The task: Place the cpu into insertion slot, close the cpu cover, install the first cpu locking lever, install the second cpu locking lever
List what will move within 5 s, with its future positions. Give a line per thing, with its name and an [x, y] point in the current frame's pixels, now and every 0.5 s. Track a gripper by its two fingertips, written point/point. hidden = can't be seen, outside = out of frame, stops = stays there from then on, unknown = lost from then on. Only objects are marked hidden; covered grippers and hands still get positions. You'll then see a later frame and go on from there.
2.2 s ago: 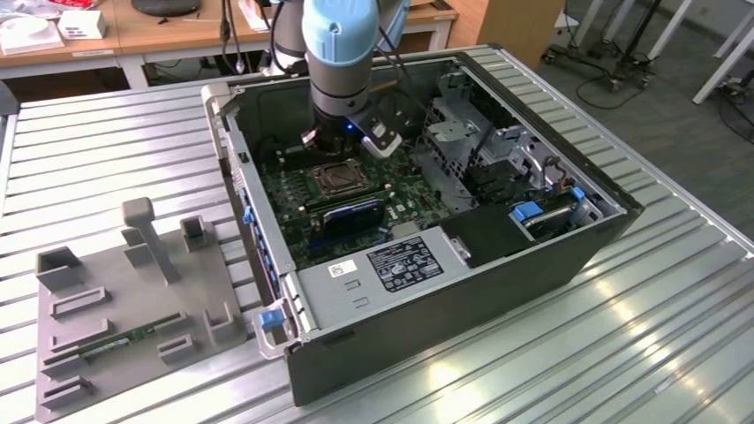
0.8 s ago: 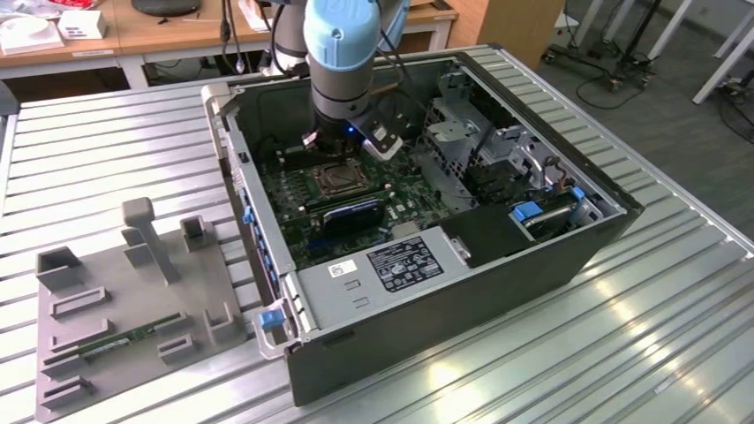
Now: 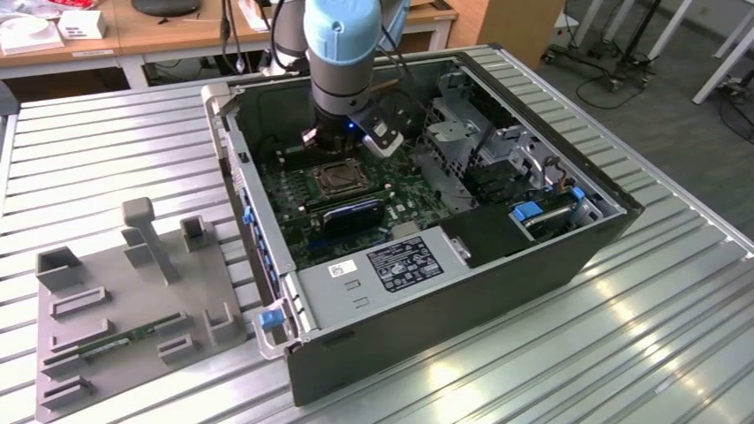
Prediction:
metal cpu locking lever: [348, 155] [348, 156] [349, 157] [350, 158] [350, 160] [351, 164] [352, 167] stops
gripper: [342, 157]/[341, 157] [342, 154]/[341, 154] [343, 155]/[343, 155] [345, 162]/[344, 162] [345, 163]/[345, 163] [347, 171]/[347, 171] [349, 175]/[348, 175] [345, 176]/[345, 177] stops

